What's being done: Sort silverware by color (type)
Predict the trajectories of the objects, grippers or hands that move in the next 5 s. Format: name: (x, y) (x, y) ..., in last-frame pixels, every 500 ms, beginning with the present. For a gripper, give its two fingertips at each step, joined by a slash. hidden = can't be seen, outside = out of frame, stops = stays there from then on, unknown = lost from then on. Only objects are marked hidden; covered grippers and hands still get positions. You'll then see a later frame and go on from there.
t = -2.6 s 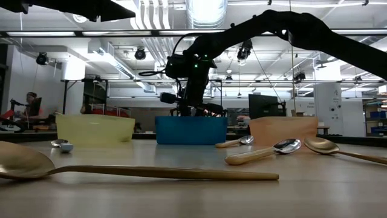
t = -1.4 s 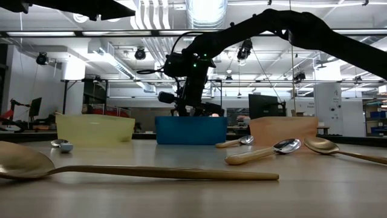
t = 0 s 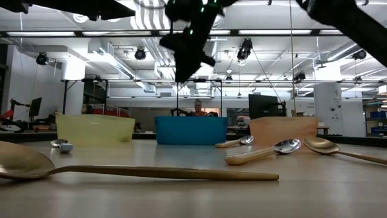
robot's left gripper: (135, 14)/(136, 14) (132, 36)/(133, 32) (135, 45)/(136, 39) (130, 59)/(133, 43) (11, 70)/(33, 48) outside outside outside outside outside outside
robot's right gripper: (179, 82)/(183, 83) (188, 68)/(190, 69) (205, 77)/(206, 77) (209, 49)/(210, 49) (213, 53)/(214, 53) (213, 52)/(214, 51) (212, 49)/(214, 48) (212, 49)/(214, 48) (212, 46)/(213, 46) (211, 43)/(212, 43) (210, 43)/(212, 43)

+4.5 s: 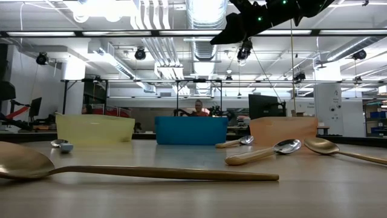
gold metal spoon: hidden hidden hidden (8, 79) (56, 42) (85, 57) (91, 71) (92, 79) (92, 90) (91, 101) (91, 111)
robot's left gripper: outside outside outside outside (70, 47)/(70, 47) (107, 59)/(107, 59) (106, 75)/(106, 75) (106, 83)/(106, 83) (102, 101)/(102, 101) (103, 112)/(103, 112) (103, 116)/(103, 116)
robot's right gripper: (211, 43)/(212, 43) (210, 43)/(212, 43) (211, 43)/(212, 43) (211, 43)/(212, 43) (211, 43)/(212, 43) (213, 51)/(214, 50) (217, 58)/(218, 57) (218, 60)/(219, 60) (220, 63)/(220, 62) stops

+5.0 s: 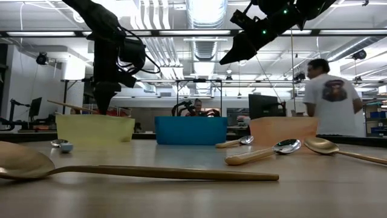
gold metal spoon: (91, 111) (90, 112) (90, 116) (90, 124) (91, 126) stops
robot's left gripper: (103, 116)/(103, 116) (104, 115)/(104, 115) (103, 117)/(103, 117) (100, 129)/(100, 129) (99, 129)/(100, 130) (102, 115)/(104, 116) (133, 64)/(135, 61) (142, 46)/(142, 43) (147, 45)/(147, 43) (149, 43)/(150, 41) (153, 53)/(153, 50)
robot's right gripper: (220, 63)/(221, 63) (220, 64)/(221, 63) (221, 65)/(222, 64) (221, 65)/(222, 64) (221, 65)/(222, 64) (221, 65)/(222, 64) (221, 65)/(223, 66) (221, 66)/(223, 69) (228, 70)/(230, 73) (252, 92)/(256, 97) (328, 108)/(333, 111)

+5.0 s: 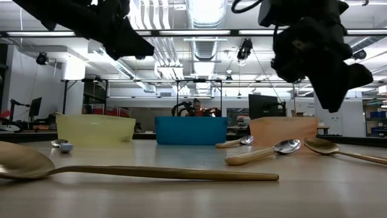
silver spoon with wooden handle: (264, 152) (264, 152) (264, 152) (264, 152) (264, 152) (263, 152) (262, 152) (246, 147) (198, 119) (155, 71) (148, 45)
robot's left gripper: (153, 53)/(153, 50) (170, 49)/(171, 44) (191, 64)/(193, 58) (224, 89)/(230, 86) (244, 114)/(251, 114) (257, 134)/(274, 137) (259, 148)/(277, 155) (249, 151)/(251, 152) (208, 114)/(210, 116) (158, 67)/(160, 67) (155, 42)/(157, 42)
robot's right gripper: (328, 108)/(333, 111) (323, 115)/(322, 116) (315, 111)/(313, 111) (307, 108)/(306, 108) (292, 104)/(292, 103) (288, 102)/(288, 101) (288, 102)/(288, 102) (287, 101)/(286, 101) (274, 96)/(274, 96) (219, 61)/(221, 62) (180, 38)/(183, 40)

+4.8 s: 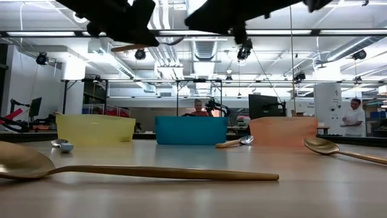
silver spoon with wooden handle: (148, 45) (148, 45) (148, 45) (150, 46) (155, 47) (168, 49) (175, 53) (204, 59) (224, 62) (205, 54) (189, 48)
robot's left gripper: (154, 44)/(156, 44) (155, 43)/(157, 43) (152, 44)/(154, 44) (155, 44)/(157, 44) (160, 47)/(162, 46) (174, 45)/(176, 45) (173, 46)/(177, 46) (175, 38)/(180, 37) (190, 39)/(190, 32) (195, 46)/(195, 33) (198, 48)/(199, 46)
robot's right gripper: (185, 25)/(188, 28) (180, 50)/(183, 53) (178, 35)/(184, 44) (177, 35)/(185, 49) (177, 34)/(185, 48) (178, 39)/(184, 48) (181, 42)/(181, 42) (194, 53)/(194, 53) (205, 31)/(205, 31) (178, 15)/(178, 15) (168, 14)/(168, 14)

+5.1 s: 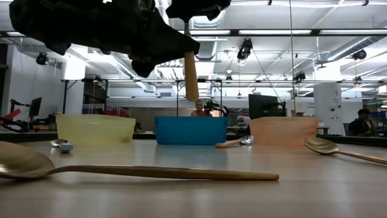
silver spoon with wooden handle: (189, 48) (189, 44) (180, 40) (174, 35) (171, 32) (172, 35) (173, 34) (186, 32) (247, 67) (240, 64) (220, 46)
robot's left gripper: (198, 49)/(198, 48) (197, 47)/(197, 46) (187, 48)/(187, 47) (179, 39)/(179, 39) (177, 37)/(177, 36) (178, 36)/(179, 36) (178, 35)/(179, 35) (177, 34)/(180, 32) (174, 34)/(177, 32) (179, 26)/(180, 22) (186, 23)/(183, 14)
robot's right gripper: (168, 14)/(168, 14) (166, 9)/(167, 12) outside outside (180, 16)/(196, 18) (166, 21)/(181, 24) (170, 23)/(171, 23) (178, 19)/(178, 19) (242, 71)/(242, 71) (234, 67)/(234, 67) (206, 38)/(206, 38)

